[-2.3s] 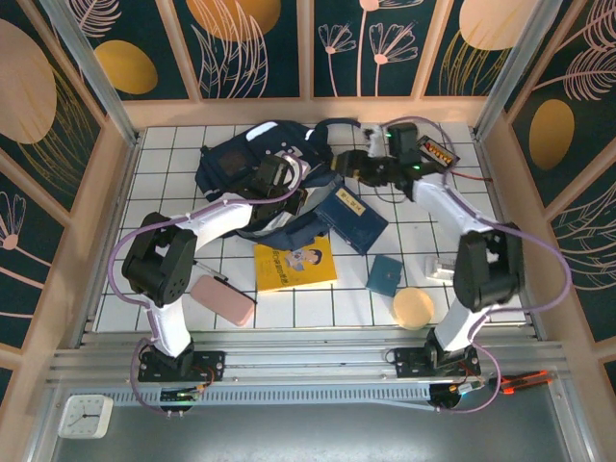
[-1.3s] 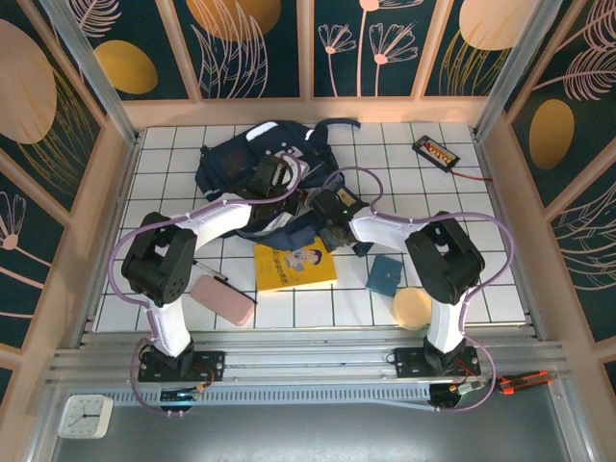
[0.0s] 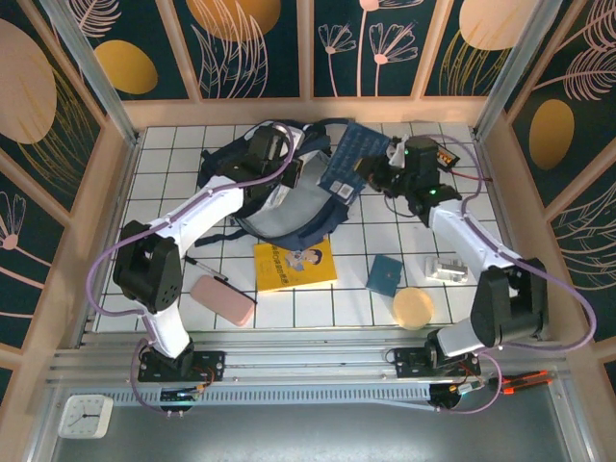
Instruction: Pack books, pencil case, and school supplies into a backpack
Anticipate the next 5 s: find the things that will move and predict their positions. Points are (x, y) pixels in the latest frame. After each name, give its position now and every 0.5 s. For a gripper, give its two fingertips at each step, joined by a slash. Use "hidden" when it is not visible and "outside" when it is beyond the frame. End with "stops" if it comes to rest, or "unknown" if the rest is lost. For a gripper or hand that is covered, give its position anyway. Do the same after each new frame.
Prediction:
dark blue book: (353, 163) (330, 167) (312, 170) hidden hidden hidden hidden hidden hidden hidden hidden
robot's left gripper: (297, 161)/(298, 162) (293, 147)/(295, 148) (297, 148)/(299, 149) (299, 148)/(300, 149) (293, 147)/(295, 147) (295, 154)/(297, 154) (286, 162)/(300, 165) (251, 203)/(277, 201) (247, 276)/(267, 266) (252, 275)/(267, 265) (264, 264)/(274, 257)
robot's right gripper: (357, 164)/(359, 165) (332, 176)/(332, 179) (303, 166)/(303, 169) (289, 156)/(299, 169) (311, 157)/(328, 168) (328, 226)/(346, 232) (322, 256)/(338, 258) (317, 258)/(333, 260) stops

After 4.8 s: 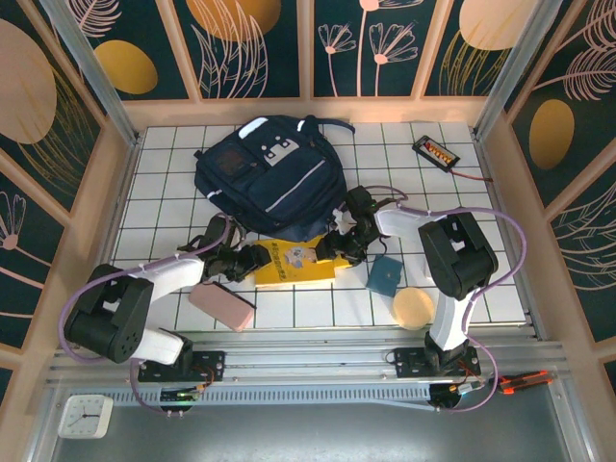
yellow book: (294, 261) (294, 261) (295, 261) (296, 260) (298, 257) (300, 254) (309, 229) (319, 216) (322, 216) (339, 209) (355, 202)
robot's left gripper: (259, 269)/(271, 260) (267, 261)/(273, 256) (263, 262)/(274, 256) (261, 263)/(272, 257) (264, 262)/(268, 260) (270, 253)/(272, 251) (284, 221)/(286, 220) (293, 205)/(294, 204) (291, 205)/(292, 204) (280, 204)/(286, 196) (233, 189)/(263, 180)
robot's right gripper: (316, 260)/(330, 262) (317, 260)/(331, 262) (317, 259)/(331, 261) (316, 259)/(331, 261) (316, 259)/(332, 262) (323, 258)/(338, 264) (346, 218)/(363, 227) (347, 210)/(361, 217) (337, 207)/(345, 209) (342, 207)/(345, 208) (365, 201)/(366, 202)

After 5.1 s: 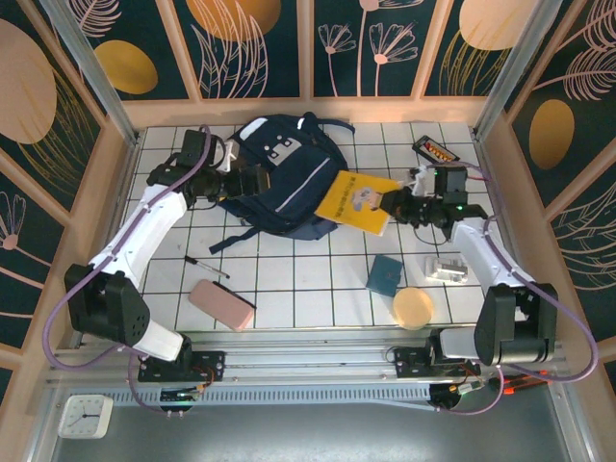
navy backpack: (277, 176) (277, 176) (277, 176) (277, 176) (278, 175) (285, 176) (292, 177) stops
yellow book: (358, 201) (423, 187) (420, 192) (414, 191) (395, 188) (344, 183) (308, 172) (295, 171) hidden hidden hidden
robot's left gripper: (236, 188)/(266, 182) (283, 180)/(312, 195) (310, 175)/(334, 190) (317, 185)/(320, 186) (312, 164)/(312, 165) (304, 135)/(305, 135) (310, 132)/(310, 132) (314, 132)/(315, 132) (297, 132)/(329, 133) (223, 166)/(256, 165) (211, 201)/(236, 183)
robot's right gripper: (378, 200)/(380, 202) (431, 190)/(434, 192) (429, 193)/(432, 195) (426, 193)/(428, 195) (410, 188)/(413, 190) (357, 184)/(359, 185) (314, 161)/(317, 164) (335, 165)/(351, 178) (361, 180)/(381, 194) (332, 208)/(352, 220) (329, 209)/(349, 220)

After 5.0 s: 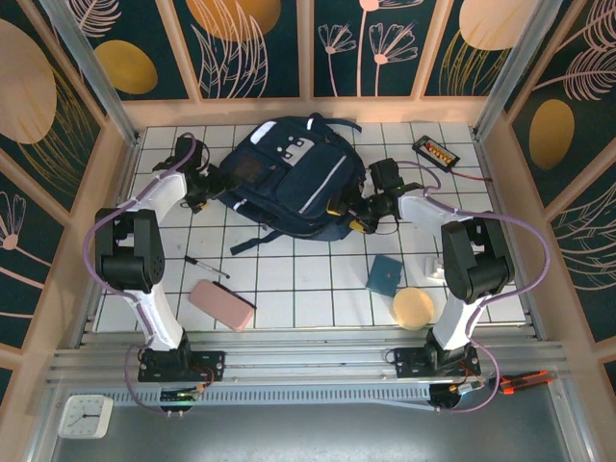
navy backpack: (293, 178) (294, 177) (295, 176) (295, 176) (297, 177) (301, 178) (305, 179) (308, 179) stops
robot's left gripper: (210, 201)/(235, 184) (235, 200)/(246, 184) (240, 211)/(248, 197) (244, 212)/(249, 201) (248, 208)/(248, 208) (252, 201)/(252, 200) (256, 200)/(257, 200) (264, 194)/(264, 194) (267, 192)/(267, 191) stops
robot's right gripper: (329, 209)/(349, 220) (331, 210)/(352, 221) (333, 210)/(355, 221) (335, 210)/(356, 220) (339, 206)/(367, 216) (295, 209)/(327, 214) (277, 233)/(304, 237) (281, 226)/(301, 235) (273, 208)/(288, 218) (281, 216)/(296, 227) (289, 207)/(303, 218)

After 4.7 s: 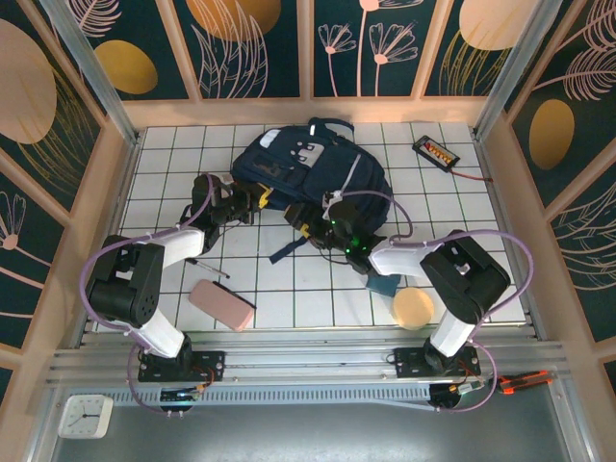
robot's left gripper: (271, 190)/(271, 190) (272, 189)/(272, 188) (272, 188)/(272, 188) (272, 188)/(272, 187) (272, 188)/(272, 188) (272, 188)/(272, 188) (273, 190)/(273, 190) (257, 184)/(257, 184) (258, 185)/(258, 185) (261, 184)/(261, 184) (263, 184)/(263, 183)
robot's right gripper: (285, 210)/(299, 222) (288, 207)/(302, 218) (290, 209)/(300, 215) (293, 207)/(300, 211) (293, 210)/(300, 215) (296, 214)/(297, 214) (311, 228)/(311, 228) (338, 237)/(340, 238) (283, 229)/(303, 232) (284, 219)/(302, 222) (298, 215)/(306, 216)

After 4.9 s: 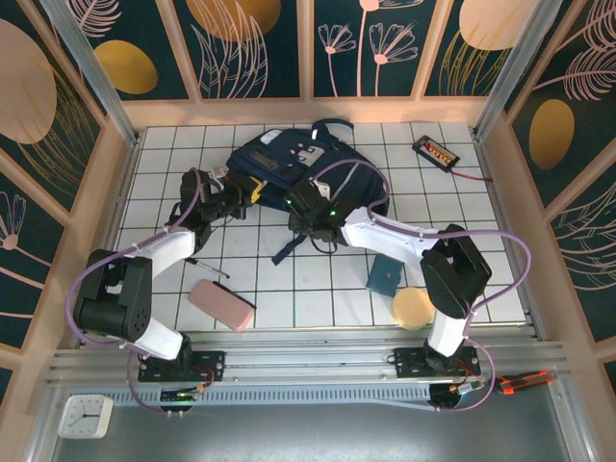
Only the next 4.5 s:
navy backpack: (308, 180) (310, 181) (309, 184) (305, 186) (296, 186) (288, 186) (283, 187) (278, 188) (272, 183) (267, 175)
robot's left gripper: (263, 184)/(263, 183) (264, 185)/(264, 184) (259, 187)/(259, 187) (248, 181)/(248, 181) (226, 205)/(231, 184) (260, 241)/(265, 218) (267, 229)/(267, 228) (252, 223)/(252, 222) (230, 205)/(236, 193) (228, 234)/(239, 209)
robot's right gripper: (295, 215)/(307, 217) (315, 222)/(316, 223) (346, 231)/(347, 231) (348, 235)/(349, 235) (302, 242)/(302, 242) (278, 242)/(279, 242) (281, 251)/(282, 251) (334, 235)/(334, 235) (318, 241)/(318, 241) (306, 214)/(330, 211)

